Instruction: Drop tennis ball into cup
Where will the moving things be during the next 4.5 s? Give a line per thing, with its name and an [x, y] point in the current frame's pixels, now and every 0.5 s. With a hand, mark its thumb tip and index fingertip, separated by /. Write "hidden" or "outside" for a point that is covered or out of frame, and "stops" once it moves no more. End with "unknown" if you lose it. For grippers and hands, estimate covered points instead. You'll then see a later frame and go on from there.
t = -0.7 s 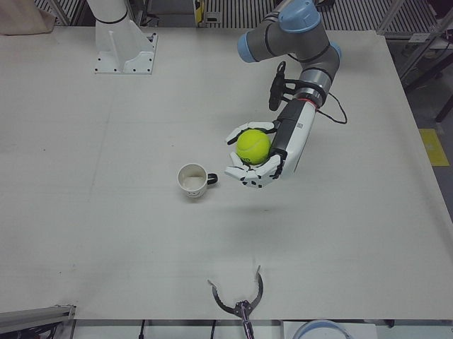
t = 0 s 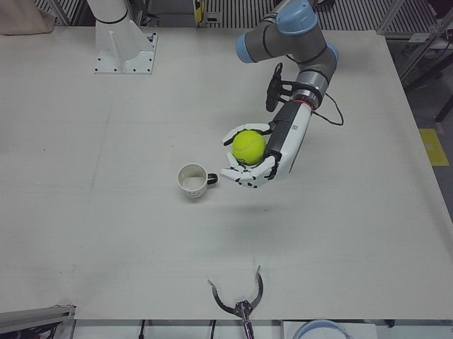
yellow tennis ball: [248, 148] [202, 157] [176, 162] [181, 162] [186, 164] [189, 171] [192, 178] [194, 183] stops
white robot hand: [223, 143]/[228, 154] [184, 150]/[185, 160] [163, 154]/[162, 164] [167, 155]/[168, 163] [173, 156]/[173, 167] [183, 159]/[177, 177] [192, 162]/[181, 187] [201, 159]/[189, 186] [208, 146]/[204, 165] [215, 134]/[219, 145]

